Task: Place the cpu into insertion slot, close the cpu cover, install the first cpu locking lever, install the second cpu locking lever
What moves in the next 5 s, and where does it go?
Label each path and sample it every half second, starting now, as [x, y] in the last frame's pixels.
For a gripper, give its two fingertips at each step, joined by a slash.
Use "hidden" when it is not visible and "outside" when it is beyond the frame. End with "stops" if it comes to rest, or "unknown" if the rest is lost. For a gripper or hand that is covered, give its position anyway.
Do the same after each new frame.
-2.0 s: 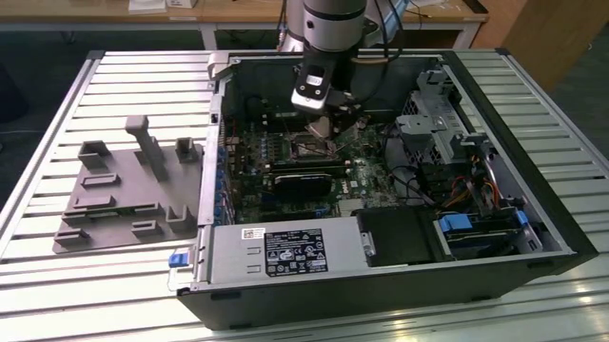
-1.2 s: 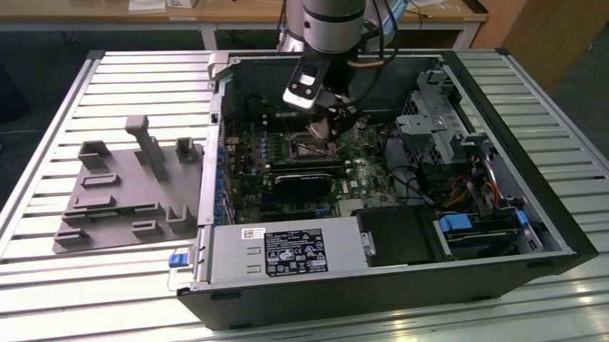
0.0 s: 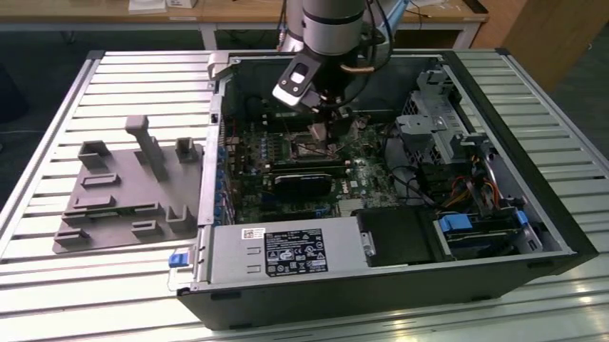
gripper: [330, 146]/[321, 129] [330, 148]/[323, 130] [329, 149]/[324, 131] [328, 150]/[325, 132] [325, 149]/[323, 132] [325, 149]/[322, 131] [325, 148]/[320, 130] [321, 147]/[317, 130] [319, 150]/[314, 133] [318, 152]/[314, 136] [314, 155]/[311, 139]

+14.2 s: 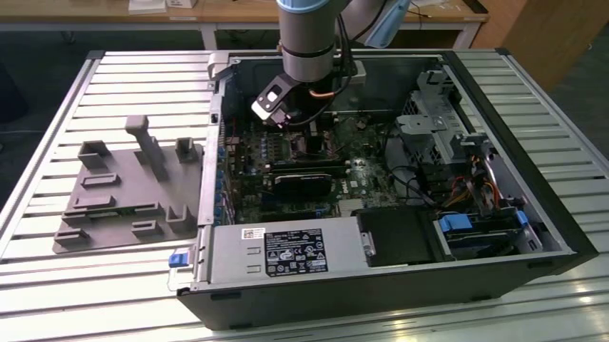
gripper: [312, 158]/[309, 142] [312, 158]/[309, 142] [312, 159]/[309, 141] [312, 160]/[309, 139] [313, 158]/[309, 136] [313, 156]/[309, 135] [313, 156]/[309, 135] [312, 153]/[310, 139] [312, 149]/[311, 143] stops

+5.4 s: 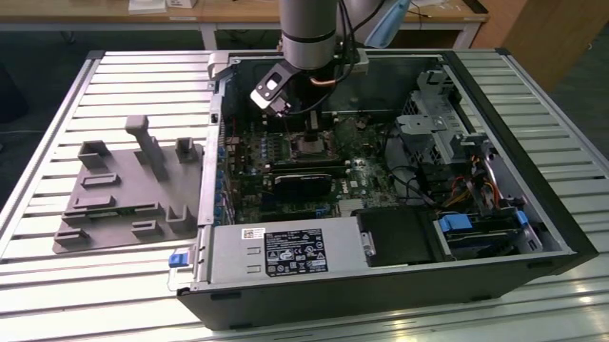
gripper: [311, 144]/[311, 144] [312, 143]/[312, 143] [313, 141]/[313, 141] [315, 139]/[315, 139] [315, 135]/[315, 135] [316, 131]/[316, 131] [316, 131]/[316, 131] [316, 131]/[316, 131] [316, 131]/[316, 131] [321, 130]/[321, 130] [334, 130]/[334, 130]

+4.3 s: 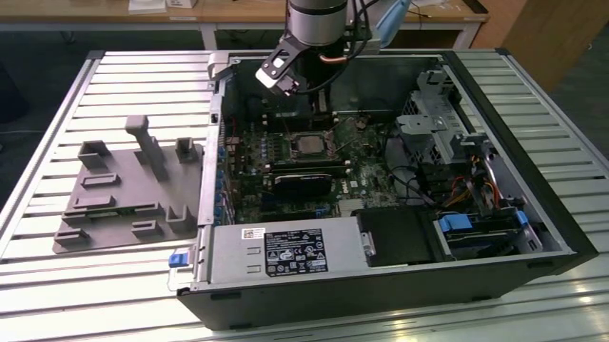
gripper: [318, 131]/[318, 131] [330, 130]/[330, 130] [338, 130]/[338, 130] [338, 127]/[338, 127] [339, 127]/[339, 127] [349, 126]/[349, 126] [360, 126]/[360, 126] [364, 126]/[364, 126] [364, 129]/[364, 129] [363, 132]/[363, 132] [363, 134]/[363, 134]

